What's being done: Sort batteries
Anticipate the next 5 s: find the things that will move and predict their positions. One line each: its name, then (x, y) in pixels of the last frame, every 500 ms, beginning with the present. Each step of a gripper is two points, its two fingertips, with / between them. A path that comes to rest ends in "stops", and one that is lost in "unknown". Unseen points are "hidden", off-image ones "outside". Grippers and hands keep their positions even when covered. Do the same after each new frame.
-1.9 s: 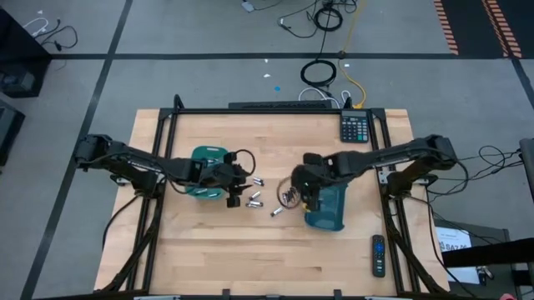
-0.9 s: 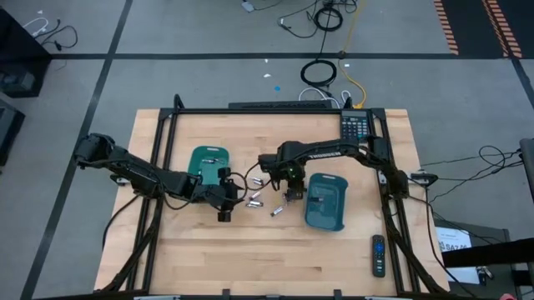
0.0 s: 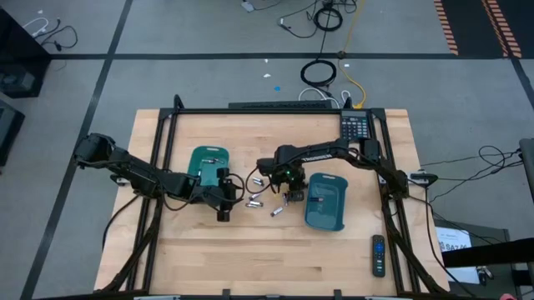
black and copper battery: hidden (291, 183) (309, 185) hidden hidden (326, 223) (327, 224) (327, 225) (327, 225) (327, 225) (331, 223)
robot's left gripper: (244, 189)/(244, 199) (244, 189)/(244, 199) (242, 189)/(242, 199) (248, 185)/(249, 195) (249, 181)/(251, 192) (249, 180)/(251, 191) (248, 182)/(249, 193) (245, 191)/(246, 201) stops
robot's right gripper: (300, 187)/(300, 184) (294, 175)/(294, 174) (303, 171)/(303, 170) (308, 193)/(309, 188) (305, 194)/(307, 188) (305, 186)/(307, 180) (288, 190)/(288, 183) (290, 201)/(288, 192) (292, 204)/(288, 192) (293, 202)/(289, 190) (296, 199)/(292, 187)

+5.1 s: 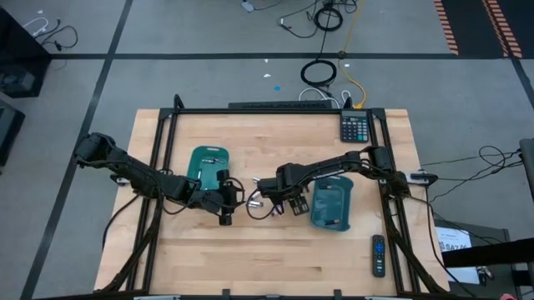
robot's left gripper: (245, 191)/(246, 202) (244, 192)/(245, 202) (244, 192)/(245, 203) (242, 195)/(243, 206) (245, 198)/(245, 208) (255, 198)/(255, 208) (275, 212)/(275, 222) (276, 205)/(277, 214) (271, 204)/(271, 206) (230, 181)/(230, 182) (208, 167)/(212, 179)
robot's right gripper: (296, 199)/(292, 186) (297, 199)/(293, 189) (297, 191)/(297, 190) (318, 186)/(318, 185) (324, 200)/(325, 195) (302, 191)/(304, 183) (309, 183)/(312, 176) (315, 189)/(318, 181) (316, 188)/(319, 180) (317, 190)/(320, 182) (318, 192)/(321, 184)

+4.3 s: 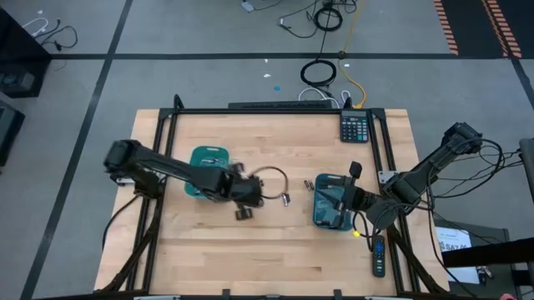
robot's left gripper: (251, 190)/(252, 192) (206, 173)/(208, 179) (236, 167)/(239, 179) (247, 176)/(248, 186) (250, 190)/(251, 199) (257, 188)/(258, 197) (256, 189)/(257, 196) (255, 186)/(255, 188) (226, 181)/(226, 183) (217, 170)/(217, 175) (247, 191)/(247, 200)
robot's right gripper: (316, 190)/(319, 182) (318, 191)/(321, 183) (318, 193)/(321, 185) (320, 193)/(323, 185) (321, 193)/(324, 185) (321, 192)/(324, 185) (321, 193)/(324, 185) (321, 193)/(324, 185) (324, 199)/(327, 192) stops

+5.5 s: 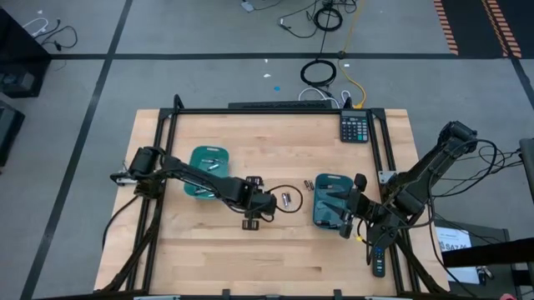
robot's left gripper: (260, 199)/(260, 208) (261, 198)/(261, 204) (248, 179)/(248, 181) (225, 163)/(225, 165) (229, 164)/(230, 166) (217, 169)/(219, 174) (236, 182)/(238, 194) (249, 196)/(249, 202) (257, 199)/(256, 206) (267, 184)/(266, 194) (277, 180)/(276, 189)
robot's right gripper: (323, 202)/(326, 195) (323, 203)/(326, 195) (323, 203)/(325, 195) (322, 205)/(325, 197) (320, 201)/(323, 194) (319, 203)/(322, 195) (318, 203)/(321, 196) (315, 205)/(318, 197) (309, 207)/(312, 200) (296, 214)/(298, 207) (297, 212)/(299, 204)

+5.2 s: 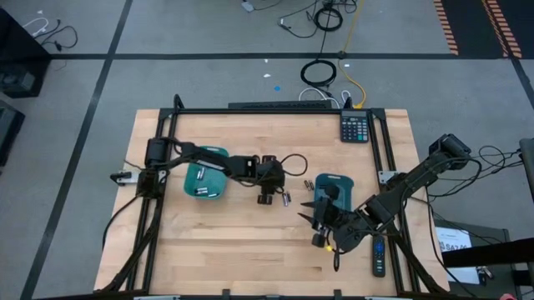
robot's left gripper: (277, 179)/(276, 187) (275, 173)/(274, 180) (268, 169)/(271, 180) (264, 171)/(266, 178) (263, 175)/(263, 177) (261, 177)/(259, 188) (260, 180)/(258, 186) (247, 183)/(246, 184) (208, 176)/(208, 181) (236, 169)/(236, 178) (243, 170)/(243, 178)

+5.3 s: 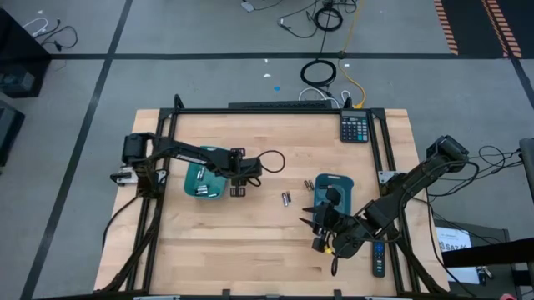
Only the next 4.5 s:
robot's left gripper: (244, 170)/(244, 177) (238, 175)/(238, 175) (208, 173)/(208, 174) (204, 171)/(204, 175) (227, 172)/(227, 180) (238, 174)/(237, 181) (239, 176)/(239, 179) (232, 172)/(232, 173) (214, 162)/(217, 170) (253, 160)/(256, 170)
robot's right gripper: (299, 217)/(302, 210) (299, 217)/(302, 210) (299, 217)/(302, 210) (300, 218)/(302, 210) (299, 217)/(302, 209) (298, 217)/(301, 210) (298, 218)/(301, 210) (299, 220)/(302, 212) (297, 220)/(300, 212) (291, 193)/(293, 186)

